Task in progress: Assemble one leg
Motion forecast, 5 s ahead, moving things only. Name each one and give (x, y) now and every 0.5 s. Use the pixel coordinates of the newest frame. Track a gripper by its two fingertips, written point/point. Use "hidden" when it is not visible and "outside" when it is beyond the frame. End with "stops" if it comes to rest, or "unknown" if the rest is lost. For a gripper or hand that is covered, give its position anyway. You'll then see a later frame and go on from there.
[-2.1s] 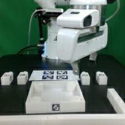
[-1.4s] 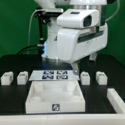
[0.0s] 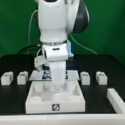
white square tabletop: (56, 96) (56, 96) (58, 96) (61, 97) (74, 102) (79, 103) (85, 104) (87, 104) stops
gripper: (57, 90)/(54, 81) (56, 88)/(55, 85) (55, 87)/(55, 86) (55, 87)/(55, 86) (74, 92)/(74, 92) (83, 94)/(83, 94) (83, 95)/(82, 93) (84, 99)/(81, 90) (83, 98)/(81, 89) (92, 78)/(95, 72) (94, 78)/(105, 73)

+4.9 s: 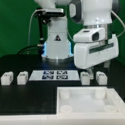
white table leg with tags: (102, 78) (102, 78) (102, 78) (102, 78) (102, 78) (102, 78) (104, 78) (104, 78) (103, 70) (104, 54) (104, 52)
gripper: (94, 78)/(105, 73) (96, 74)/(114, 71) (95, 73)/(113, 71) (95, 75)/(113, 74) (96, 76)/(113, 76) (95, 79)/(112, 78) (99, 79)/(108, 78) (100, 79)/(107, 79) (99, 73)/(107, 73) (99, 55)/(108, 54) (101, 57)/(110, 56)

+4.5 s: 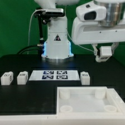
white table leg with tags: (104, 54) (104, 52) (105, 50) (105, 53) (109, 76) (113, 90) (113, 94) (112, 96) stops
gripper: (99, 55)/(108, 54) (101, 57)/(110, 56) (99, 44)/(110, 44) (99, 48)/(110, 47) (102, 70)/(114, 69) (108, 87)/(119, 86) (107, 89)/(119, 88) (106, 93)/(117, 92) (107, 94)/(118, 93) (100, 96)/(124, 93) (99, 95)/(124, 91)

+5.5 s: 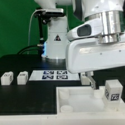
white table leg with tags: (113, 96) (113, 96) (112, 96) (111, 96) (110, 96) (111, 95) (111, 95) (110, 95) (109, 95) (110, 95) (112, 95)
gripper: (98, 88)/(123, 84) (101, 90)/outside (101, 93)/(124, 89) (106, 92)/(118, 91) (102, 90)/(113, 92) (105, 87)/(111, 91) (106, 86)/(114, 91) (103, 86)/outside (97, 89)/(124, 88) (101, 89)/(121, 88) (105, 88)/(116, 90)

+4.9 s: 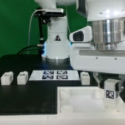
gripper: (105, 88)/(116, 90) (106, 87)/(111, 91) (104, 87)/(112, 93) (101, 87)/outside (97, 89)/(124, 88) (105, 88)/(118, 89) (104, 88)/(113, 91) (105, 87)/(109, 92) (100, 87)/(121, 93) (95, 90)/(122, 89) (101, 90)/(117, 90)

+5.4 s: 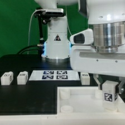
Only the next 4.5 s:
gripper: (105, 90)/(116, 92) (110, 89)/(113, 94) (110, 86)/(120, 96) (104, 88)/outside (98, 93)/outside (106, 93)/(118, 94) (108, 92)/(114, 98) (109, 92)/(111, 98) (100, 91)/(119, 100) (98, 91)/outside

